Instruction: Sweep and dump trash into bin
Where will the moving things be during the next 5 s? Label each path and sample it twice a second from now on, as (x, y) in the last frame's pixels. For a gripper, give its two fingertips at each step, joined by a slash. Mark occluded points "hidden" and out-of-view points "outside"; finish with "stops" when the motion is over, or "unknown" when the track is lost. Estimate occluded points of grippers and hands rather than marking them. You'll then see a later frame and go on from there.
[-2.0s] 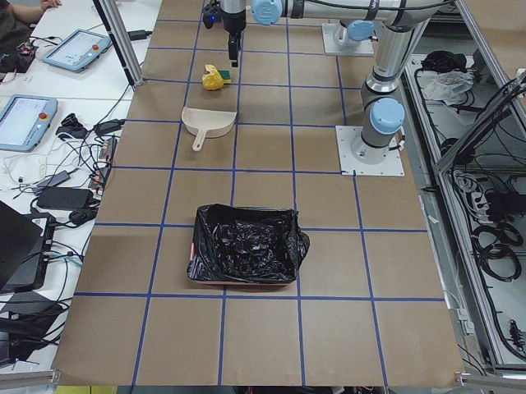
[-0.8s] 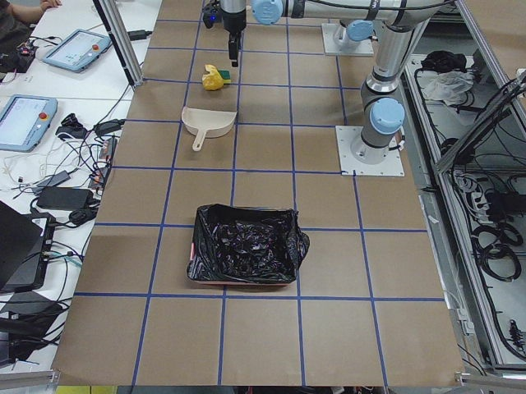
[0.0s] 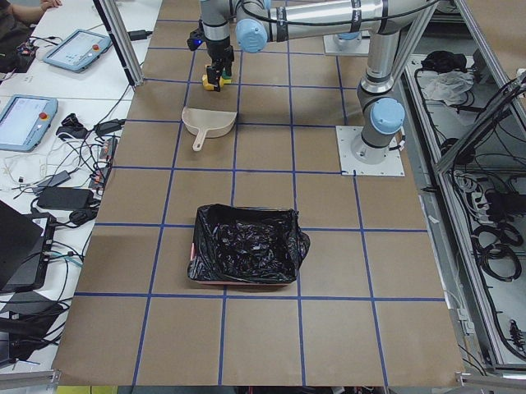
hand brush with black bristles: hidden hidden (226, 14) (226, 14) (226, 14) (226, 14) (225, 12) (220, 8) (218, 12) (217, 22) (216, 35)
robot's left gripper: (217, 92)/(228, 77) (202, 111)/(218, 99) (193, 120)/(210, 109) (184, 131)/(204, 122) (184, 133)/(206, 128) (185, 133)/(208, 130) (187, 140)/(209, 137) (189, 142)/(211, 139) stops
robot's right gripper: outside (249, 2)/outside (251, 12)/(252, 5) (250, 14)/(250, 6) (249, 14)/(249, 7) (249, 13)/(249, 8) (248, 11)/(248, 8) (245, 6)/(245, 4) (242, 11)/(242, 7) (239, 23)/(240, 19) (240, 38)/(240, 34)

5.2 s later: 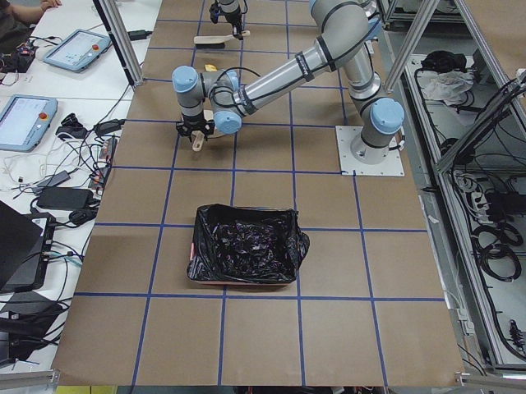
hand brush with black bristles: (216, 40) (219, 47) (222, 55) (223, 58) (223, 60) (223, 62) (224, 64) (225, 67) (226, 69) (226, 72) (227, 76)
robot's right gripper: (242, 42)/(243, 38) (246, 53)/(247, 48) (247, 58)/(248, 53) (248, 62)/(248, 57) (247, 64)/(248, 60) (248, 66)/(249, 61) (247, 69)/(248, 64) (249, 72)/(250, 67) (249, 75)/(251, 71) (251, 78)/(252, 74) (250, 80)/(252, 76)

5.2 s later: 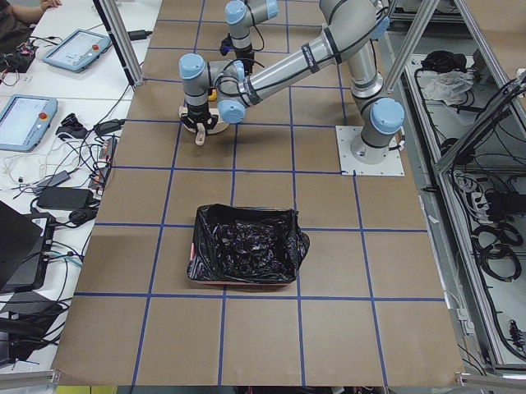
hand brush with black bristles: (228, 77) (228, 82) (229, 85) (229, 87) (229, 90) (229, 93) (229, 95) (229, 96) (228, 96) (228, 93) (224, 83)
yellow potato-shaped item: (211, 94) (212, 97) (212, 99) (212, 101) (212, 102) (211, 105) (211, 107) (211, 108) (211, 110) stops
robot's right gripper: (249, 81)/(251, 78) (249, 86)/(251, 82) (248, 89)/(250, 85) (247, 90)/(249, 87) (248, 94)/(250, 90) (247, 99)/(249, 96) (244, 102)/(246, 99) (244, 108)/(245, 104) (243, 112)/(245, 109) (243, 111)/(245, 109) (244, 101)/(246, 98)

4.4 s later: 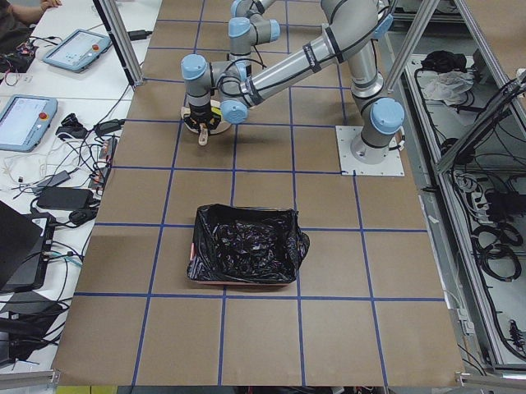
hand brush with black bristles: (228, 95) (225, 85) (221, 76) (219, 73) (218, 72) (217, 71) (219, 77) (221, 84) (221, 86) (220, 77) (219, 69)
robot's right gripper: (243, 112)/(245, 109) (243, 106)/(245, 103) (241, 90)/(243, 87) (240, 89)/(241, 86) (240, 90)/(241, 87) (237, 80)/(238, 76) (240, 82)/(241, 78) (245, 89)/(246, 86) (246, 99)/(248, 95) (248, 102)/(250, 99) (240, 79)/(242, 76)

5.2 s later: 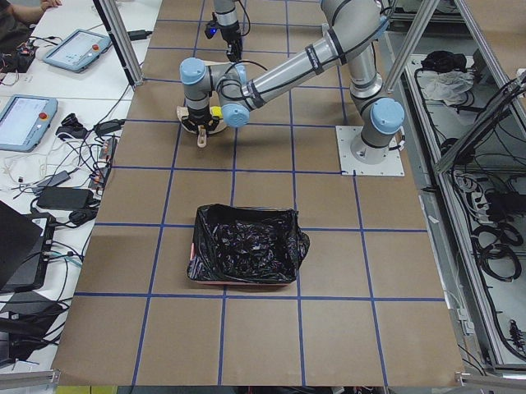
beige dustpan: (203, 121) (203, 127) (207, 142) (217, 174) (232, 209) (242, 237) (242, 245) (240, 251) (232, 228) (221, 189) (209, 154)
hand brush with black bristles: (219, 66) (222, 44) (226, 26) (227, 16) (228, 9) (226, 8) (227, 10) (227, 11) (228, 12) (228, 12) (229, 7)
yellow potato-shaped item: (207, 115) (208, 122) (211, 136) (221, 167) (235, 202) (243, 229) (242, 230) (240, 228) stops
green and yellow sponge: (215, 111) (217, 117) (222, 131) (232, 162) (249, 197) (260, 223) (253, 231) (245, 237) (242, 240) stops
pale yellow bread piece: hidden hidden hidden (199, 166) (213, 201) (224, 226) hidden hidden hidden (219, 235) (219, 235)
robot's left gripper: (199, 136)/(207, 136) (199, 140)/(207, 139) (202, 154)/(211, 154) (213, 194)/(223, 193) (231, 238)/(242, 238) (239, 265)/(252, 265) (230, 271)/(242, 271) (224, 268)/(237, 269) (221, 244)/(234, 245) (210, 195)/(222, 195) (199, 155)/(209, 154)
robot's right gripper: (239, 68)/(240, 65) (244, 47)/(246, 44) (250, 29)/(251, 26) (252, 15)/(252, 13) (253, 7)/(253, 4) (251, 6)/(251, 3) (249, 9)/(249, 7) (250, 9)/(250, 6) (251, 9)/(251, 6) (250, 10)/(250, 3) outside

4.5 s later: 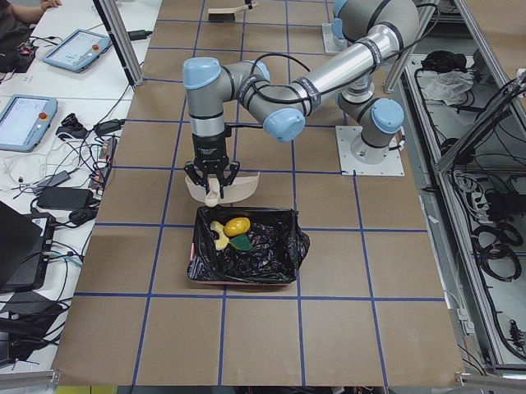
beige dustpan: (221, 188) (209, 153) (197, 118) (202, 122) (204, 123) (205, 122) (205, 121) (206, 120) (206, 123) stops
robot's left gripper: (210, 194)/(221, 193) (199, 154)/(209, 154) (192, 135)/(201, 135) (191, 136)/(199, 137) (192, 140)/(200, 141) (192, 137)/(200, 138) (195, 133)/(203, 134) (195, 134)/(203, 134) (192, 133)/(205, 133) (189, 129)/(203, 130) (192, 116)/(206, 116)
robot's right gripper: (250, 9)/(250, 2) outside outside outside outside outside stops

